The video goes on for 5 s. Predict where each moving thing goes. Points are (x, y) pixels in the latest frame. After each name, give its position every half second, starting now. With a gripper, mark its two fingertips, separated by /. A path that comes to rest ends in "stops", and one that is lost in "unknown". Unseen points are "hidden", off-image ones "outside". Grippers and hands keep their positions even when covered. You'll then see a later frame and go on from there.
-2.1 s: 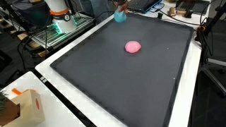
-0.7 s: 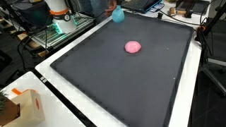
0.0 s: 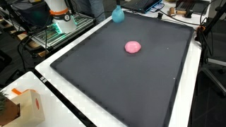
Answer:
blue round tool with black handle: (118, 14) (118, 14) (118, 14) (119, 14) (127, 15) (137, 17) (140, 27) (136, 35) (133, 39) (135, 40) (137, 39)
gripper: (115, 0)/outside (115, 0)/outside (115, 0)/outside (115, 0)/outside (121, 5)/outside (131, 13)/(135, 3) (133, 28)/(137, 17) (130, 37)/(132, 28) (127, 42)/(129, 33) (129, 44)/(131, 35) (132, 43)/(134, 33)

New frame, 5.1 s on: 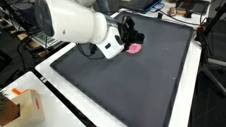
blue round tool with black handle: (138, 39) (145, 35) (146, 34) (141, 34) (137, 37) (134, 42) (127, 47) (122, 51) (120, 53) (117, 53) (117, 53)
gripper: (132, 43)/(135, 33) (139, 38)/(142, 28) (144, 31)/(149, 22) (139, 27)/(145, 21) (138, 27)/(143, 24) (136, 29)/(142, 29) (129, 33)/(135, 35) (126, 37)/(132, 40) (122, 41)/(128, 44) (120, 41)/(126, 45) (123, 41)/(128, 44)

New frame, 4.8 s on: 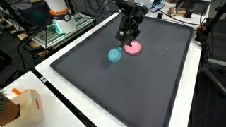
blue round tool with black handle: (116, 53) (119, 53) (122, 53) (123, 53) (125, 46) (128, 36) (128, 27) (126, 22) (126, 20) (127, 19) hidden
gripper: (121, 41)/(126, 45) (125, 40)/(130, 43) (127, 42)/(131, 44) (128, 43)/(132, 44) (128, 38)/(133, 38) (130, 28)/(136, 25) (130, 20)/(135, 15) (125, 14)/(131, 8) (125, 15)/(131, 8) (127, 15)/(131, 7) (129, 23)/(131, 14)

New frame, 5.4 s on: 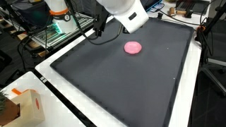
gripper: (131, 28)/(133, 19) (133, 34)/(134, 25) (133, 39)/(134, 30) (133, 40)/(134, 31) (133, 41)/(134, 32) (133, 44)/(133, 35) (132, 47)/(133, 38) (131, 50)/(132, 41) (130, 51)/(132, 43) stops

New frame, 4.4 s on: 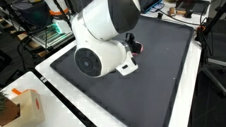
blue round tool with black handle: hidden hidden hidden hidden hidden (141, 36) (140, 35) (137, 34) (132, 34) (129, 35) (129, 35)
gripper: (131, 51)/(132, 43) (130, 53)/(132, 45) (130, 52)/(132, 44) (132, 49)/(133, 41) (136, 42)/(137, 32) (141, 35)/(141, 25) (142, 29)/(142, 22) (139, 25)/(139, 20) (134, 25)/(135, 21) (132, 27)/(133, 23) (131, 26)/(132, 23)

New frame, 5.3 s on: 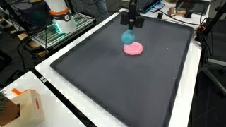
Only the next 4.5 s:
blue round tool with black handle: (129, 35) (132, 34) (137, 36) (137, 41) (135, 44) (133, 45) (133, 47) (133, 48) (135, 47) (136, 42)
gripper: (131, 26)/(132, 22) (135, 23)/(136, 21) (141, 24)/(141, 24) (141, 29)/(142, 31) (140, 31)/(141, 34) (138, 33)/(140, 37) (138, 35)/(140, 38) (139, 36)/(141, 39) (141, 35)/(142, 37) (143, 30)/(144, 31)

